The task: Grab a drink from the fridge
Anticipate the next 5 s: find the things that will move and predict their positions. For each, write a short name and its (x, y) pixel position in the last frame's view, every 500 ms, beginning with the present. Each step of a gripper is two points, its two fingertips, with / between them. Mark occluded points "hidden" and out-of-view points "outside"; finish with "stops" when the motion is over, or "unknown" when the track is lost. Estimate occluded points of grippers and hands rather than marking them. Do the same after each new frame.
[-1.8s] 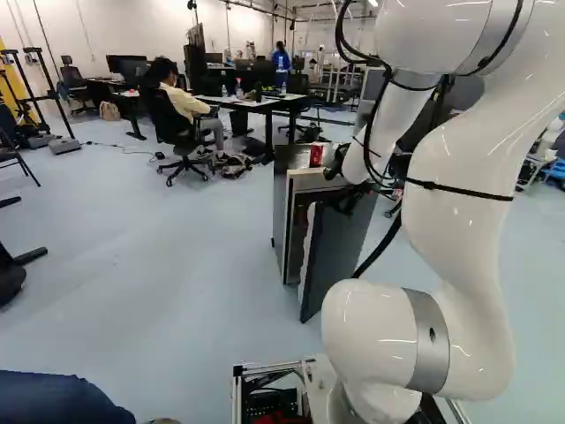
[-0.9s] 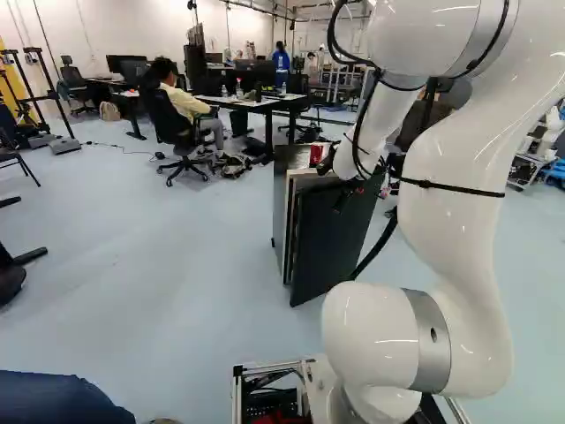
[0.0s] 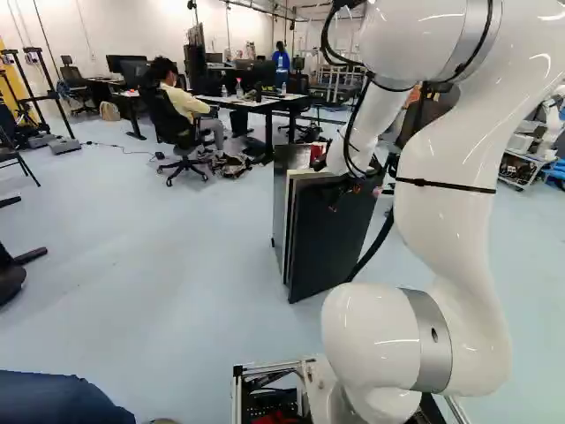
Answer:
robot's right gripper: (332, 209)/(353, 191) (329, 207)/(351, 191) (327, 206)/(350, 190) (326, 204)/(349, 188) (325, 202)/(348, 187) (326, 204)/(349, 189) (325, 204)/(350, 189) (320, 192)/(349, 180) (312, 174)/(342, 166) (308, 155)/(339, 151) (308, 149)/(338, 150)

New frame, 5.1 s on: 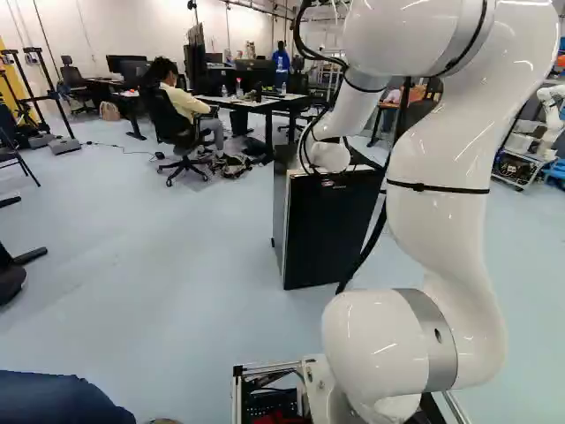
robot's right gripper: (308, 150)/(339, 151) (307, 154)/(335, 157) (304, 152)/(331, 154) (311, 152)/(323, 153) (313, 146)/(323, 147) (313, 139)/(324, 141) (313, 140)/(324, 141) (312, 141)/(324, 142) (311, 144)/(322, 145) (308, 152)/(321, 153) (306, 165)/(319, 166)

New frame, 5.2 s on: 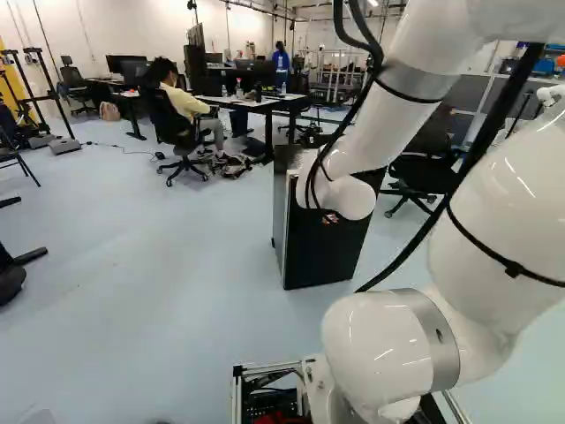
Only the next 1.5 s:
robot's right gripper: (305, 171)/(319, 171) (303, 183)/(318, 183) (302, 190)/(317, 190) (302, 191)/(317, 191)

